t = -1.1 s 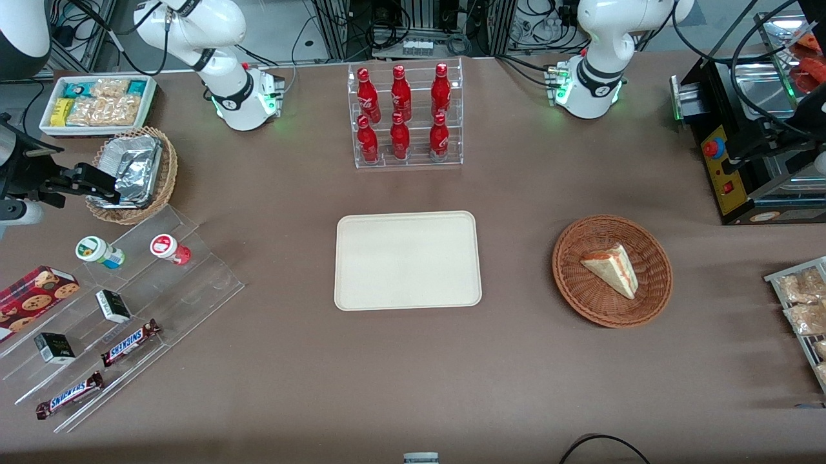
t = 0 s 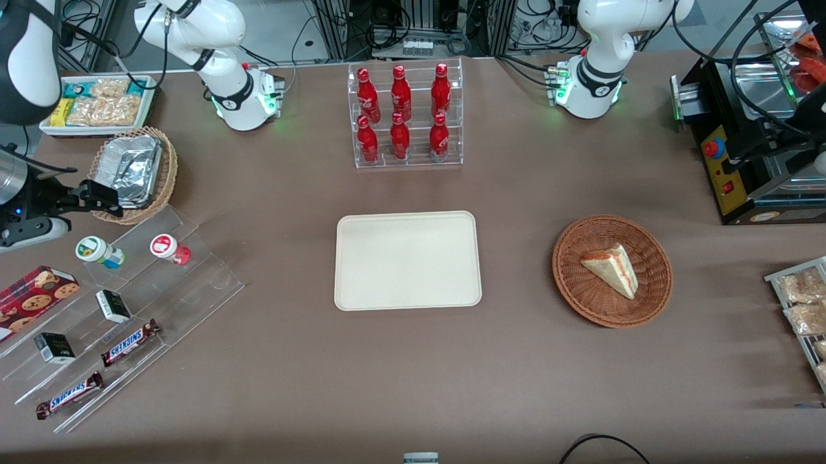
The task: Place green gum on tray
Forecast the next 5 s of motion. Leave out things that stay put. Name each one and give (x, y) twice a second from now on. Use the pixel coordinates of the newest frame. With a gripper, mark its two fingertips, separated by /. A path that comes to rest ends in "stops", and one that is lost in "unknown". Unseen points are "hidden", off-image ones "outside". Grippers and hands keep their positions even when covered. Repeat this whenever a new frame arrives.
green gum bottle: (99, 251) (99, 251) (99, 251) (99, 251) (99, 251) (99, 251) (99, 251) (98, 249) (125, 234) (221, 225) (307, 230)
gripper: (72, 227)/(119, 214) (64, 246)/(107, 222) (56, 250)/(97, 226) (59, 253)/(98, 230) (65, 260)/(103, 236) (69, 263)/(106, 239) (76, 264)/(109, 242) (86, 259)/(108, 244) (102, 242)/(125, 227) (201, 229)/(225, 221) (293, 232)/(318, 229)

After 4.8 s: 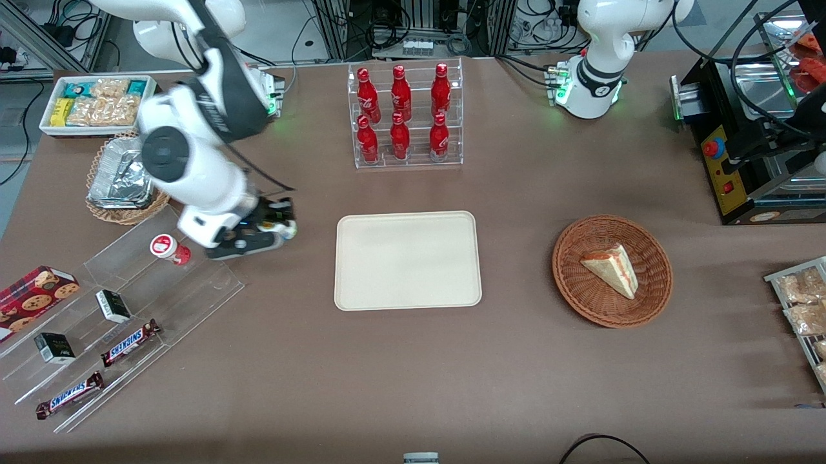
green gum bottle: (280, 227) (359, 237) hidden hidden hidden hidden hidden hidden (403, 260) stops
gripper: (265, 229)/(290, 224) (345, 234)/(369, 234) (375, 253)/(398, 254) (390, 257)/(412, 258) (393, 260)/(413, 261) (385, 262)/(419, 263) (386, 262)/(420, 263) (377, 255)/(412, 255) (346, 246)/(385, 244) (298, 249)/(339, 243) (220, 245)/(264, 240)

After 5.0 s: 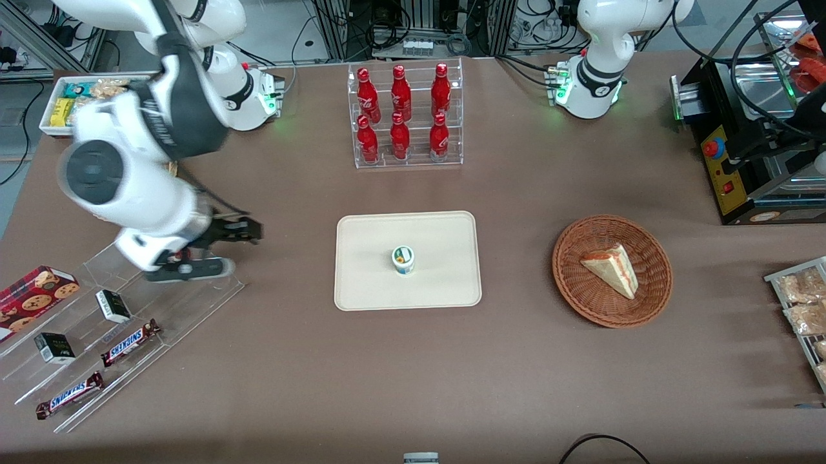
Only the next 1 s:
gripper: (212, 245)/(256, 240) (132, 236)/(177, 235) (95, 200)/(141, 200)

